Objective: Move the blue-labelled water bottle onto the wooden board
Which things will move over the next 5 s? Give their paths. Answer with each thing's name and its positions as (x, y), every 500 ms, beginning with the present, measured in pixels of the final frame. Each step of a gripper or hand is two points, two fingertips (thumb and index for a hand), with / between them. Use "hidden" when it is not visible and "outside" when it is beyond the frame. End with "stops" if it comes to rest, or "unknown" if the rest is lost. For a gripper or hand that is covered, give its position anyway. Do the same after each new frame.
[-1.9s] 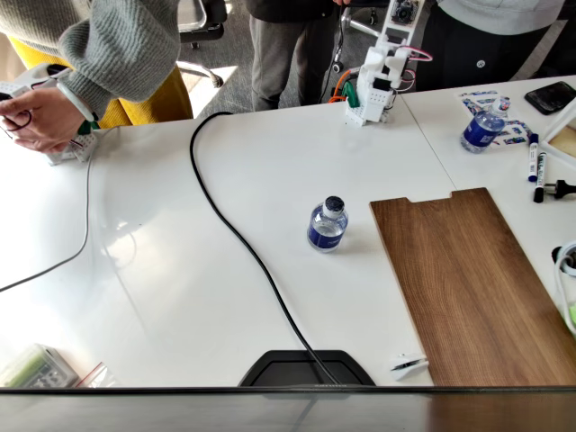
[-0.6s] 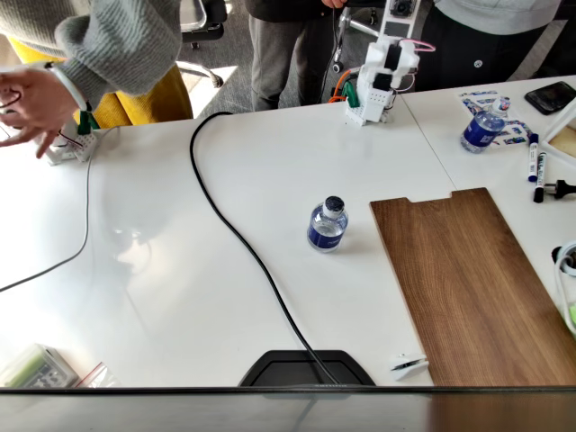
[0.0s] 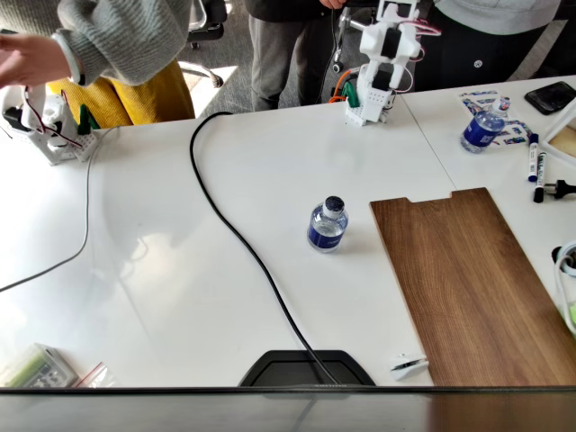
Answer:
blue-labelled water bottle: (328, 225) (328, 225) (328, 225) (328, 225) (328, 225) (328, 225) (326, 225) (324, 225) (322, 225) (327, 216) (338, 194)
white robot gripper: (367, 79)/(393, 89) (347, 118)/(391, 134) (335, 161)/(383, 174) (314, 185)/(357, 198) (311, 205)/(354, 216) (317, 214)/(359, 224) (317, 216)/(354, 225) (315, 217)/(345, 225) (312, 219)/(336, 226) (317, 207)/(340, 215) (327, 177)/(354, 185)

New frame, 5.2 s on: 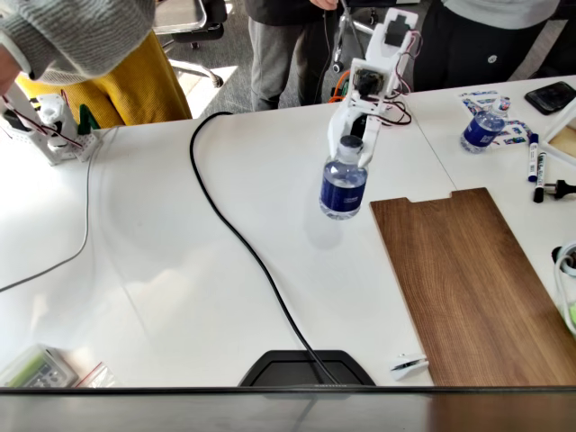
blue-labelled water bottle: (344, 181) (393, 151) (466, 146) (503, 156) (494, 186) (483, 202) (471, 212) (463, 219) (461, 220) stops
white robot gripper: (332, 159)/(361, 166) (385, 120)/(417, 124) (474, 116)/(505, 113) (523, 131)/(549, 125) (515, 170)/(538, 163) (503, 190)/(524, 184) (488, 205)/(508, 199) (478, 215)/(498, 209) (474, 218)/(496, 212) (471, 221)/(494, 215) (467, 222)/(501, 211)
hand with wristband on the left: outside (0, 63)/(9, 97) (0, 48)/(4, 92) (0, 44)/(7, 101) (1, 69)/(19, 120) (1, 85)/(24, 133) (0, 88)/(28, 139) (0, 91)/(30, 144) stops
lower left hand: outside outside outside outside outside outside outside (11, 251)/(28, 273) (21, 255)/(40, 273) (30, 258)/(52, 272) (38, 257)/(59, 268)
hand on the right: outside outside outside outside outside outside outside outside outside (553, 60)/(572, 95) (547, 77)/(569, 103)

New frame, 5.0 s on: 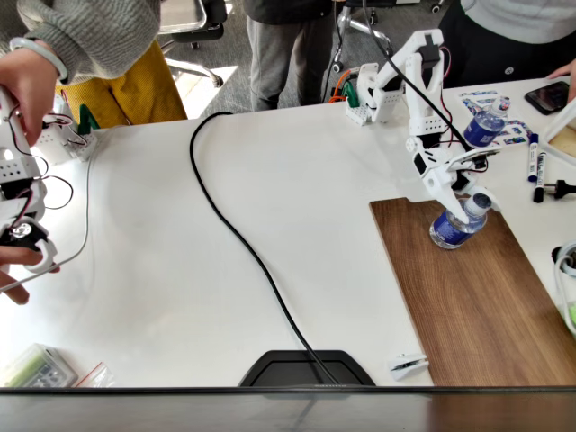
black smartphone: (551, 97) (551, 97) (544, 78) hidden hidden hidden hidden hidden hidden hidden hidden
white robot gripper: (467, 222)/(501, 211) (476, 212)/(508, 200) (474, 169)/(509, 167) (446, 134)/(482, 140) (425, 108)/(434, 107) (417, 86)/(423, 88) (409, 77)/(416, 82) (403, 81)/(410, 85) (397, 84)/(405, 88) stops
hand with wristband on the left: (0, 93)/(32, 146) (0, 83)/(23, 131) (0, 56)/(8, 104) (0, 31)/(5, 102) (1, 41)/(22, 94) (13, 41)/(34, 94) (18, 42)/(39, 96) (94, 36)/(117, 81) (160, 31)/(183, 69) (181, 44)/(203, 75) (192, 82)/(211, 98)
lower left hand: (38, 257)/(59, 268) (11, 234)/(32, 250) outside outside outside outside outside outside outside outside outside
hand on the right: (547, 77)/(569, 103) (546, 83)/(562, 110) (544, 66)/(555, 92) outside outside outside outside outside outside outside outside

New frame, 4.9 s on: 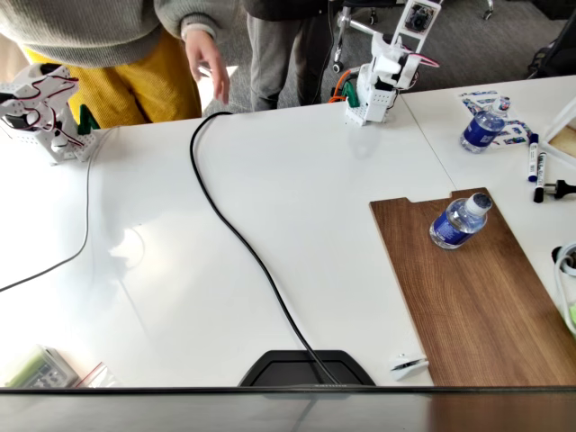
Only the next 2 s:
hand with wristband on the left: (197, 80)/(217, 99) (174, 87)/(185, 95) (184, 78)/(194, 84) (195, 69)/(203, 73) (203, 61)/(211, 65)

